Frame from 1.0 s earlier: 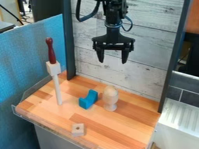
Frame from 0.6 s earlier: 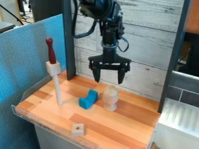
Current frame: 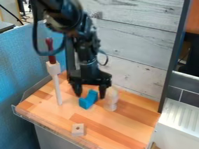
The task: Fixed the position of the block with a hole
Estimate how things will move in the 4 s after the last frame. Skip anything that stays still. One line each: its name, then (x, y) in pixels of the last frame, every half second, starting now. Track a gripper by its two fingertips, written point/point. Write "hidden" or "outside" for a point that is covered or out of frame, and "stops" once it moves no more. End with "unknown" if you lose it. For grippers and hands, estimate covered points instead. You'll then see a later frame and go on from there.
wooden block with a hole: (78, 130) (78, 130) (78, 130) (78, 130) (78, 130) (78, 130) (79, 126) (77, 117) (74, 109)
black robot gripper: (79, 96)/(102, 99) (68, 109)/(90, 111) (63, 121)/(86, 122) (63, 123)/(86, 122) (64, 127)/(86, 126) (67, 132)/(87, 132) (71, 130)/(86, 129) (70, 120)/(85, 120) (66, 112)/(81, 113)

